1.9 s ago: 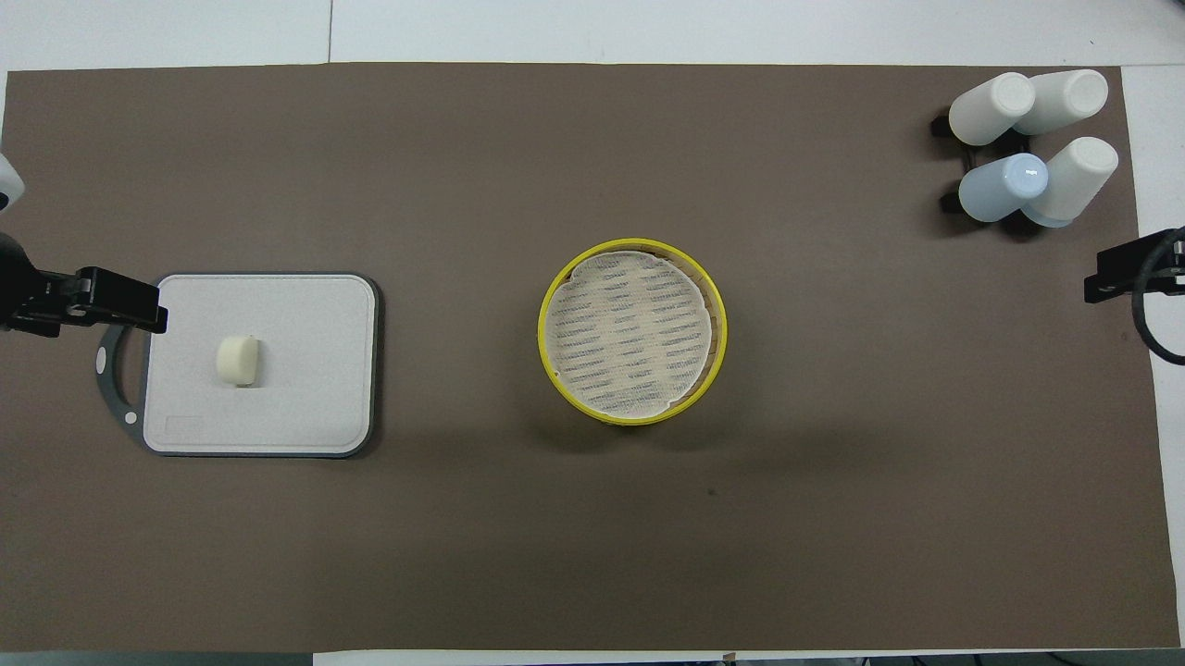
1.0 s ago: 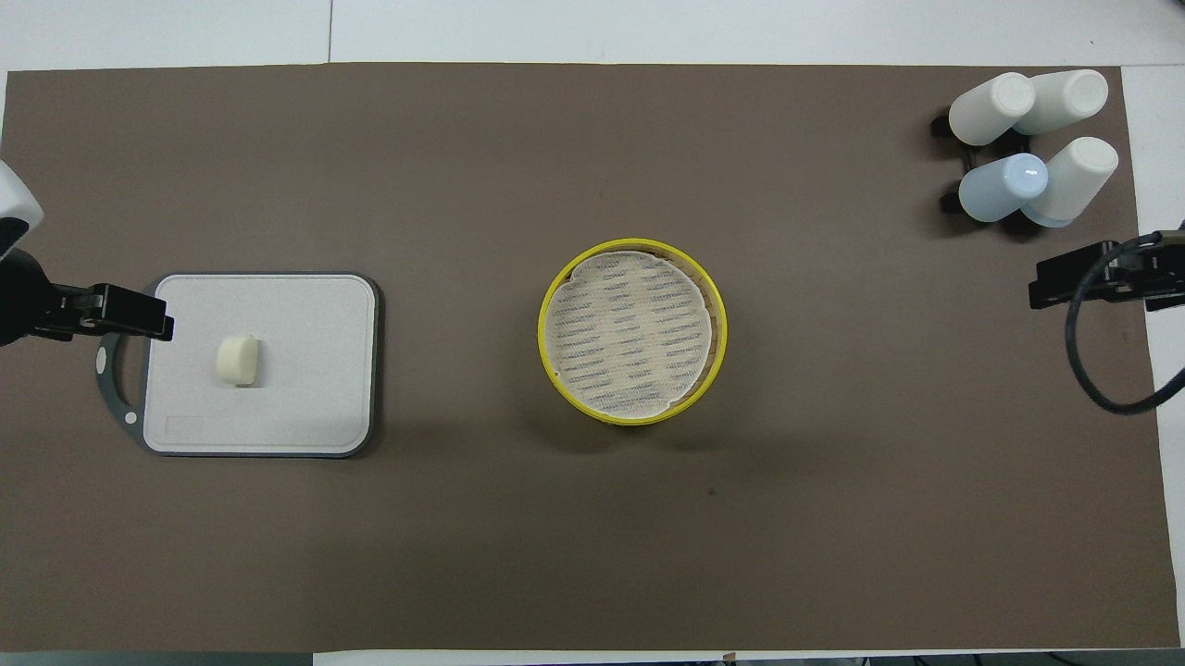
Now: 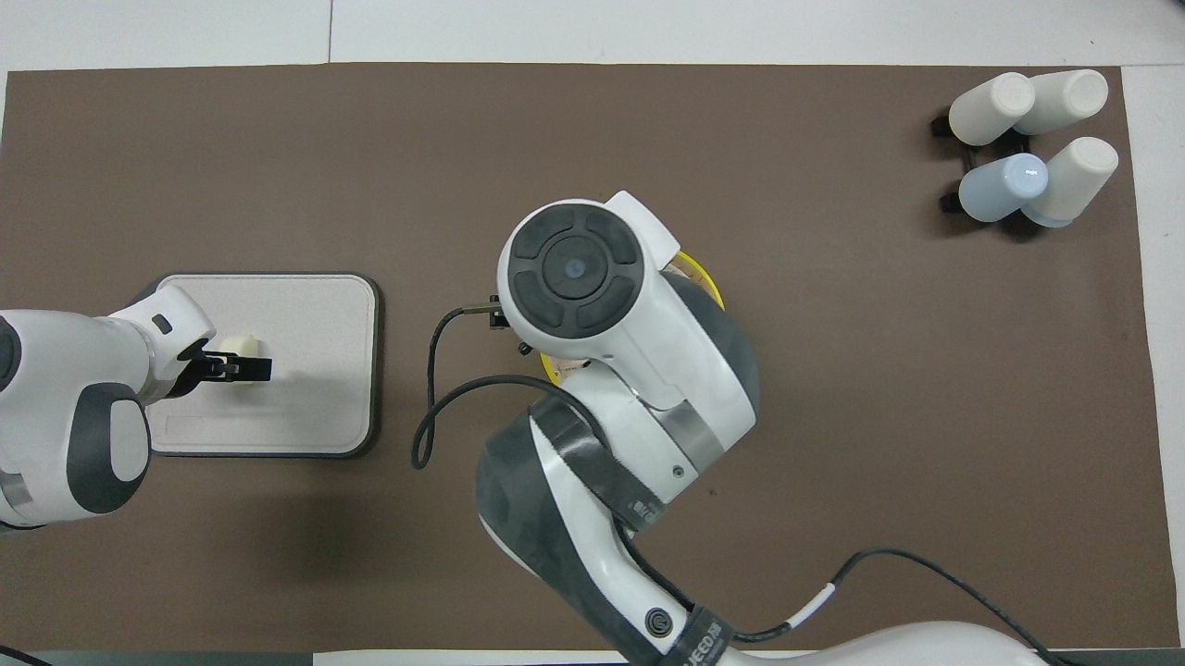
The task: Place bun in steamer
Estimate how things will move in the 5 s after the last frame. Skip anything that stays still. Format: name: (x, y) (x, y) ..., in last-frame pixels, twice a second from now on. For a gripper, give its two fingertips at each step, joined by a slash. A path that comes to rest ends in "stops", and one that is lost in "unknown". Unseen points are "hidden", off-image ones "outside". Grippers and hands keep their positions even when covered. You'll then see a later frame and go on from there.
small white bun: (237, 359) (237, 359) (232, 353) (203, 332) (176, 341) (205, 337) hidden hidden hidden (629, 376) hidden
yellow-rimmed steamer lid with cloth liner: (631, 331) (631, 331) (631, 331) (631, 331) (659, 343) (786, 256) (1038, 226) (1063, 233) (1049, 242) (866, 247) (680, 316)
robot's left gripper: (263, 364)/(196, 360) (261, 362)/(215, 358) (253, 361)/(226, 359) (221, 332)/(189, 332) (197, 340)/(160, 342) (308, 328)/(272, 333) (607, 357)/(578, 362) (644, 373)/(616, 376) (643, 353)/(575, 365) (417, 309)/(333, 330) (236, 332)/(143, 341)
robot's right gripper: (611, 316)/(528, 317) (550, 356)/(476, 357) (555, 363)/(483, 369) (557, 367)/(516, 373) (573, 347)/(565, 349) (777, 245)/(768, 247) (983, 228)/(974, 229) (986, 236)/(977, 238) (969, 239)/(960, 240) (779, 254)/(770, 255) (551, 351)/(543, 353)

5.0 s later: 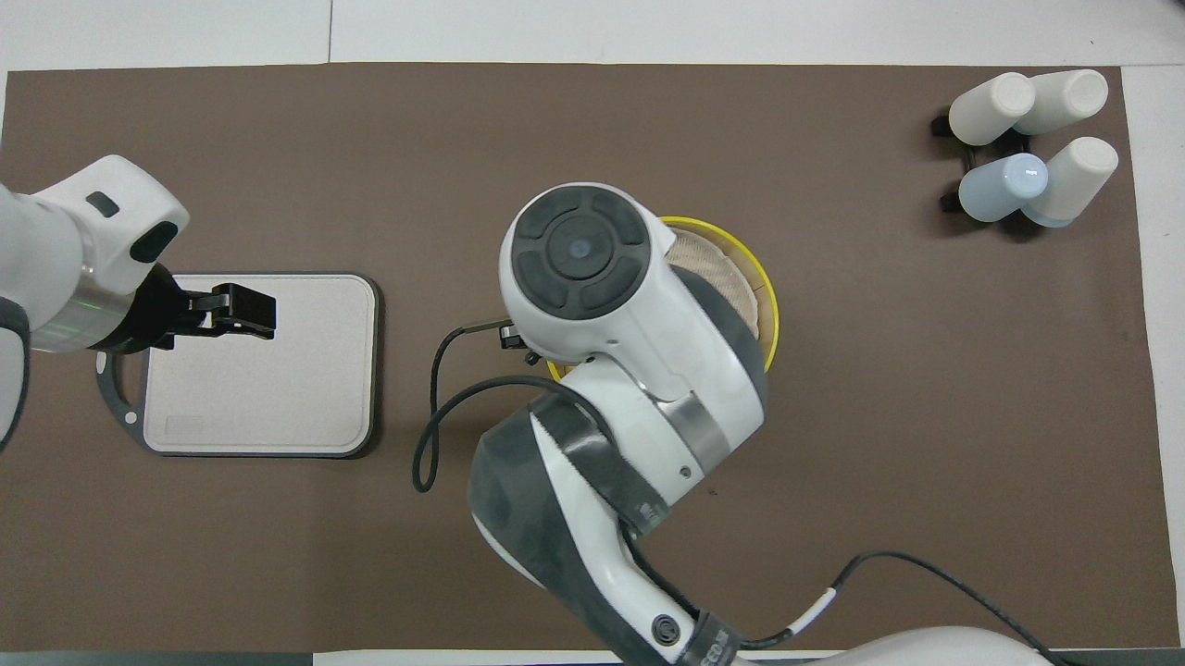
yellow-rimmed steamer lid with cloth liner: (678, 316) (651, 339) (638, 338) stops
robot's left gripper: (235, 332)/(141, 342) (184, 343)/(85, 353) (173, 334)/(72, 339) (170, 336)/(68, 340) stops
robot's right gripper: (551, 352)/(542, 353) (554, 365)/(547, 367) (551, 357)/(544, 359) (550, 351)/(543, 353) (549, 351)/(540, 353) (570, 341)/(520, 352) (740, 258)/(650, 258) (1029, 285)/(920, 279) (1112, 331)/(998, 331) (1128, 322)/(1013, 320) (1108, 327)/(998, 323)

